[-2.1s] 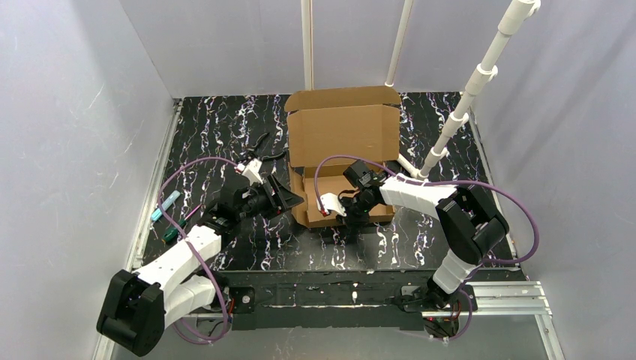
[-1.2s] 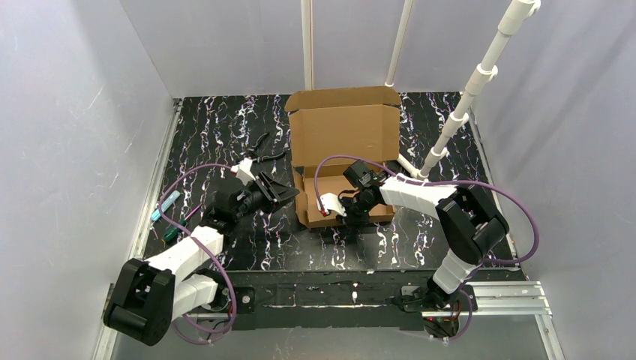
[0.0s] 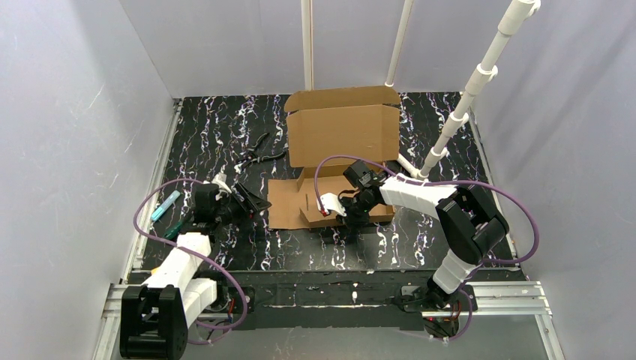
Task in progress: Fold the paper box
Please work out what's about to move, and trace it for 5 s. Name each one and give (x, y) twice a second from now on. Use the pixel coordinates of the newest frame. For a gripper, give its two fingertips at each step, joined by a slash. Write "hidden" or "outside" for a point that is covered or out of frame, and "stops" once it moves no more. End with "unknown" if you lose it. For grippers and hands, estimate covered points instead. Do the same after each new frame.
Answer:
brown cardboard box: (340, 159) (340, 159) (340, 159) (340, 159) (340, 159) (344, 159) (349, 158) stops
robot's left gripper: (260, 214)/(270, 203) (263, 215)/(275, 202) (268, 216)/(277, 204) (270, 216)/(280, 203) (259, 218)/(274, 203) (280, 211)/(281, 211) (294, 204)/(295, 204) (297, 209)/(302, 205) (297, 207)/(306, 200) (304, 195)/(309, 189) (307, 194)/(309, 189)

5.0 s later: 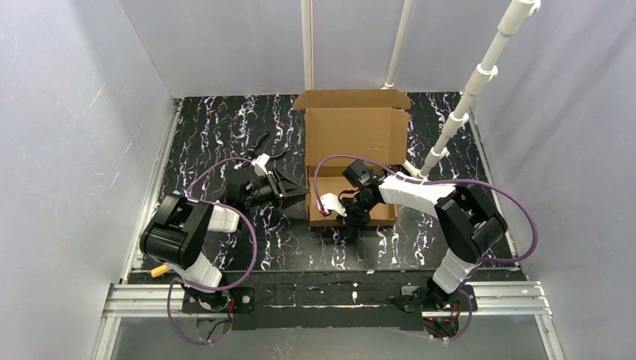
brown cardboard box: (354, 157) (354, 157) (354, 157) (354, 157) (356, 157) (357, 161) (354, 170) (350, 176) (346, 177) stops
robot's left gripper: (307, 195)/(309, 190) (308, 190)/(309, 187) (307, 195)/(308, 193) (304, 205)/(308, 199) (307, 202)/(314, 195) (305, 201)/(315, 196) (304, 206)/(311, 204) (293, 210)/(295, 209) (286, 197)/(303, 199) (294, 198)/(301, 199) (288, 198)/(290, 198)
robot's right gripper: (349, 229)/(349, 225) (349, 230)/(349, 225) (349, 229)/(348, 225) (349, 229)/(348, 225) (349, 230)/(348, 226) (345, 233)/(344, 229) (344, 234)/(343, 230) (348, 242)/(343, 226) (358, 227)/(354, 208) stops

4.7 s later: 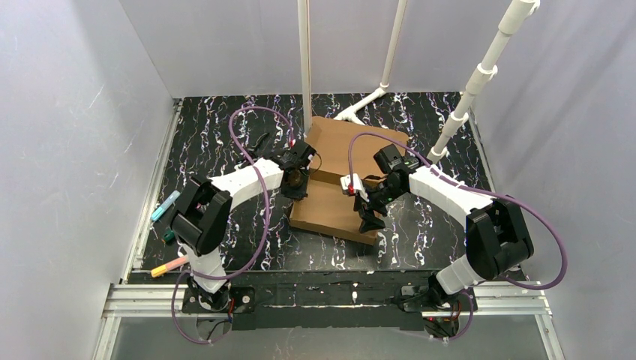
robot's left gripper: (296, 197)/(298, 198) (284, 197)/(291, 198) (289, 194)/(290, 194) (277, 202)/(291, 203) (281, 212)/(283, 212) (235, 191)/(266, 187) (190, 237)/(204, 209) (176, 229)/(175, 204) (175, 217)/(169, 194) (168, 212)/(161, 191) (169, 213)/(162, 195)
robot's right gripper: (359, 231)/(354, 211) (359, 231)/(354, 211) (359, 232)/(354, 212) (359, 233)/(354, 213) (360, 233)/(354, 213) (360, 233)/(355, 213) (361, 236)/(356, 216) (360, 240)/(355, 222) stops

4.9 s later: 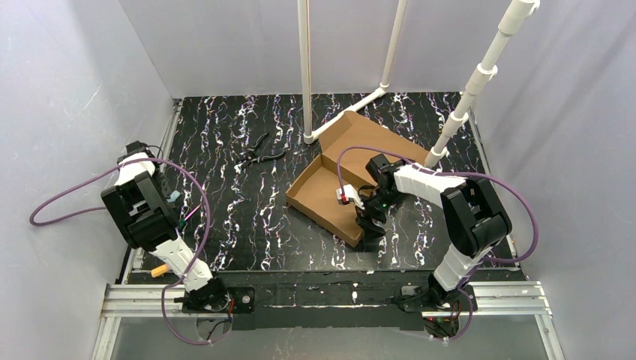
light blue marker: (165, 206) (169, 206) (180, 204) (218, 190) (260, 175) (321, 205) (332, 213) stops
robot's left gripper: (169, 213)/(162, 195) (170, 213)/(166, 200) (183, 208)/(181, 203) (217, 189)/(218, 182) (270, 181)/(273, 175) (311, 201)/(329, 187) (243, 212)/(268, 195) (190, 260)/(203, 230) (186, 270)/(184, 237) (181, 281)/(172, 254) (179, 273)/(172, 253)
robot's right gripper: (364, 242)/(360, 224) (364, 242)/(360, 224) (364, 242)/(360, 224) (364, 242)/(360, 224) (365, 242)/(360, 224) (366, 240)/(361, 222) (367, 239)/(361, 216) (369, 239)/(363, 216) (373, 232)/(367, 208) (374, 238)/(369, 215) (374, 240)/(368, 217)

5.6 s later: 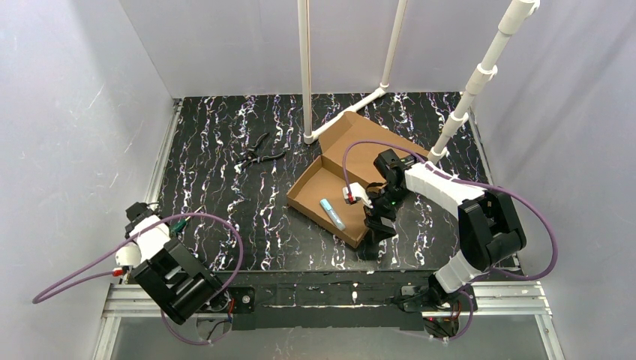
orange and pink marker: hidden hidden hidden (271, 201) (336, 198) (358, 200) stops
robot's left gripper: (179, 268)/(174, 254) (176, 261)/(175, 258) (211, 228)/(211, 223) (283, 210)/(286, 207) (330, 204)/(342, 201) (293, 176)/(317, 179) (266, 193)/(294, 198) (264, 192)/(291, 200) stops
robot's right gripper: (374, 242)/(368, 219) (374, 242)/(368, 220) (374, 242)/(368, 220) (377, 239)/(372, 216) (382, 237)/(379, 214) (386, 238)/(383, 214) (403, 234)/(406, 210) (426, 241)/(435, 224) (436, 246)/(448, 231) (441, 242)/(454, 229) (439, 240)/(452, 225)

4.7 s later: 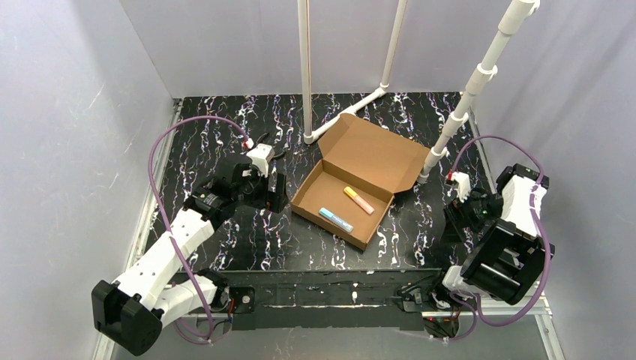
brown cardboard box: (359, 180) (359, 180) (359, 180) (359, 180) (359, 180) (359, 180) (359, 180) (353, 184) (334, 198) (328, 214) (328, 214)
light blue marker: (336, 220) (336, 220) (336, 220) (336, 220) (336, 220) (336, 220) (336, 220) (333, 225) (319, 244) (311, 258) (311, 258)
orange and pink marker: (359, 200) (359, 200) (359, 200) (359, 200) (359, 200) (359, 200) (359, 200) (354, 204) (338, 218) (332, 233) (332, 233)
robot's left gripper: (261, 191)/(288, 200) (261, 192)/(288, 200) (257, 195)/(284, 202) (262, 204)/(289, 207) (275, 213)/(298, 212) (277, 214)/(300, 214) (292, 181)/(312, 185) (301, 184)/(310, 187) (296, 192)/(297, 193) (271, 223)/(276, 222) (267, 211)/(294, 207)
robot's right gripper: (441, 241)/(454, 228) (439, 240)/(452, 225) (431, 236)/(440, 214) (424, 236)/(431, 212) (414, 226)/(423, 204) (410, 221)/(421, 200) (410, 219)/(421, 198) (410, 220)/(421, 198) (410, 220)/(421, 199) (409, 219)/(420, 198) (402, 213)/(413, 193)

